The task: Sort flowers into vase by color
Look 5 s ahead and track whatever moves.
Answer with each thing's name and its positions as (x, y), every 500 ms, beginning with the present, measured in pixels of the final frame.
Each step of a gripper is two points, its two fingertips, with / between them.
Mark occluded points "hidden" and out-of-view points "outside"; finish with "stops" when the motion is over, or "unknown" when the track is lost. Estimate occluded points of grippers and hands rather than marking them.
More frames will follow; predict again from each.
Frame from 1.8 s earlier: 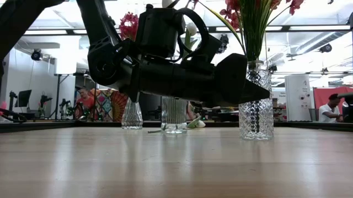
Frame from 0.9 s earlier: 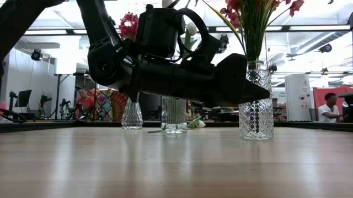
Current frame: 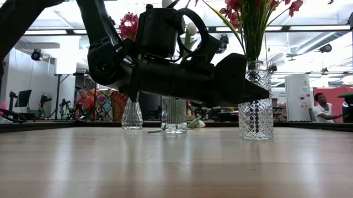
robot's right gripper: outside outside (248, 14)/(257, 16) (247, 7)/(256, 10) (243, 21)/(251, 22) (245, 21)/(245, 21) (239, 21)/(239, 21) (238, 29)/(238, 29) (235, 30)/(236, 30) (236, 32)/(236, 32) (236, 24)/(236, 24)

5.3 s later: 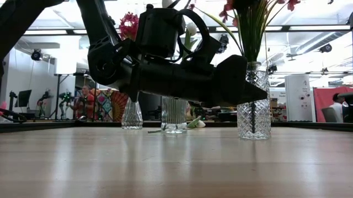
robot's left gripper: (248, 101)/(264, 101) (248, 101)/(264, 101) (248, 101)/(264, 101) (248, 101)/(264, 101) (248, 102)/(264, 102) (247, 103)/(264, 103) (246, 107)/(263, 108) (245, 105)/(262, 106) (244, 103)/(263, 103) (242, 105)/(260, 107) (236, 97)/(253, 101)
robot's right gripper: (235, 20)/(236, 20) (237, 28)/(237, 29) (239, 12)/(239, 12) (239, 29)/(239, 29) (237, 33)/(238, 33) (235, 26)/(239, 28) (239, 21)/(246, 27) (245, 14)/(252, 22) (253, 2)/(259, 13) outside outside

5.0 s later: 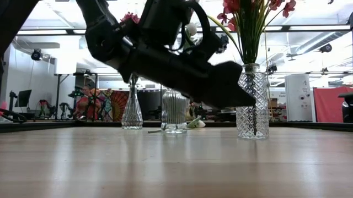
diamond-cut glass vase: (252, 102) (252, 102) (252, 102) (252, 102) (252, 102) (252, 102) (252, 102) (256, 103) (260, 103) stops
red flower bunch with long leaves: (250, 38) (250, 38) (250, 38) (250, 38) (250, 38) (250, 38) (251, 38) (255, 38) (258, 38) stops
robot's left gripper: (236, 97)/(253, 101) (226, 96)/(240, 104) (194, 72)/(197, 81) (165, 46)/(155, 38) (232, 75)/(241, 72) (248, 104)/(248, 104) (242, 117)/(242, 117) (241, 117)/(241, 117) (243, 112)/(243, 112) (198, 56)/(198, 56) (118, 64)/(118, 64)

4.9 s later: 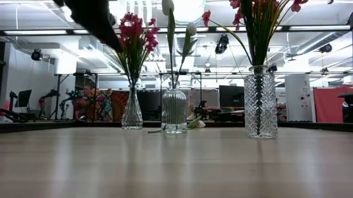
robot's left gripper: (120, 51)/(120, 51) (144, 93)/(144, 93) (149, 123)/(149, 123) (148, 121)/(153, 124) (155, 130)/(160, 133) (152, 132)/(152, 132) (143, 126)/(143, 126) (138, 123)/(138, 123) (141, 126)/(147, 129) (141, 132)/(145, 134) (140, 132)/(140, 132)

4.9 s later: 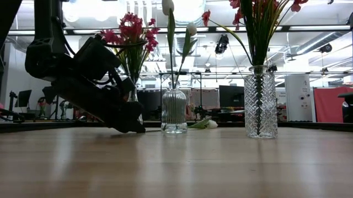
white tulip: (188, 127) (172, 127) (160, 128) (151, 129) (145, 130) (143, 130) (142, 130) (143, 130) (141, 113) (138, 93) (136, 53)
robot's left gripper: (141, 133)/(141, 133) (129, 130)/(129, 130) (100, 130)/(100, 130) (82, 139)/(82, 139) (67, 137)/(67, 137) (106, 112)/(108, 112) (137, 123)/(140, 125) (137, 134)/(138, 134) (135, 121)/(135, 121) (121, 92)/(121, 92) (119, 53)/(119, 53)

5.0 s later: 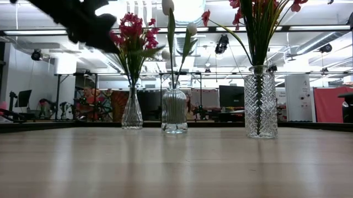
white tulip: (136, 53) (134, 17) hidden hidden hidden hidden hidden hidden hidden hidden (169, 12)
robot's left gripper: (119, 53)/(119, 53) (115, 14)/(115, 14) outside outside outside outside outside outside outside outside (147, 19)/(148, 9)

